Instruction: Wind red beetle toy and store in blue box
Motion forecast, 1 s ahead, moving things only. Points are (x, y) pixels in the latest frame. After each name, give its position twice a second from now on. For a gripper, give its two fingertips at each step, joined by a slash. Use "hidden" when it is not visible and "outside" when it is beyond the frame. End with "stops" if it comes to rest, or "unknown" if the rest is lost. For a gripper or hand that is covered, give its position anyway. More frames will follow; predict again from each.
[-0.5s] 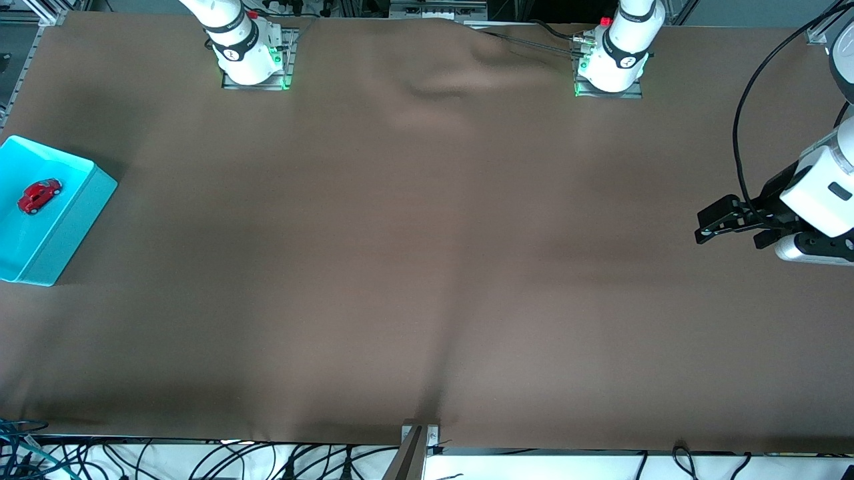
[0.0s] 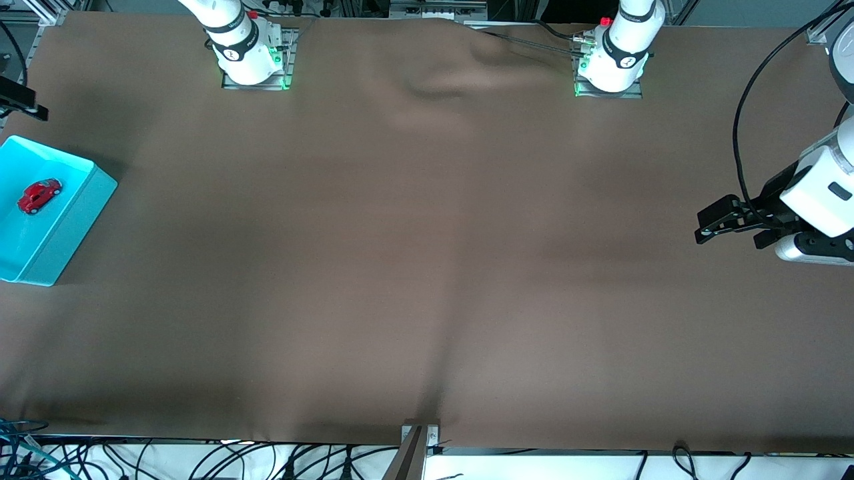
left gripper: (48, 119)/(48, 112) (105, 125)/(105, 118) (139, 137)/(139, 129)

